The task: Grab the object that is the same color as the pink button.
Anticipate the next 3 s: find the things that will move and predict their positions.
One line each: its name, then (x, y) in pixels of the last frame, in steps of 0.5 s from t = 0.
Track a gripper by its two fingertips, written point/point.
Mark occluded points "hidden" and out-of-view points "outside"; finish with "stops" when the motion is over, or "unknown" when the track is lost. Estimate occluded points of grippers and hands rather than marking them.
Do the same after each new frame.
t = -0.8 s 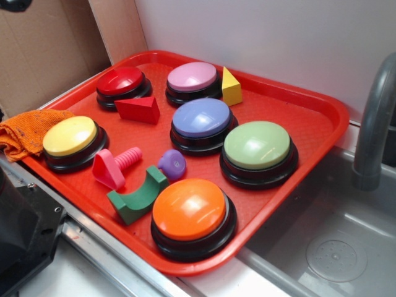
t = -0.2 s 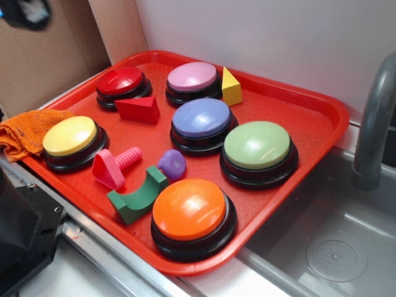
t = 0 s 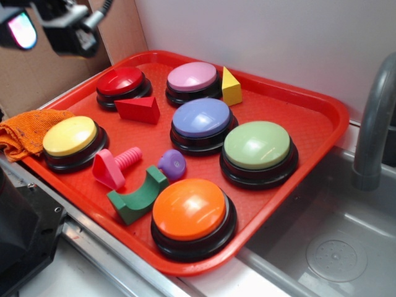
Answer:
pink toy screw: (115, 167) (115, 167) (115, 167) (115, 167) (115, 163) (109, 155) (106, 122)
robot's right gripper: (26, 38)/(74, 42) (57, 104)/(115, 98) (73, 142)/(127, 132) (87, 161)/(138, 150) (96, 169)/(140, 161) (103, 165)/(125, 161) (100, 132)/(121, 131)

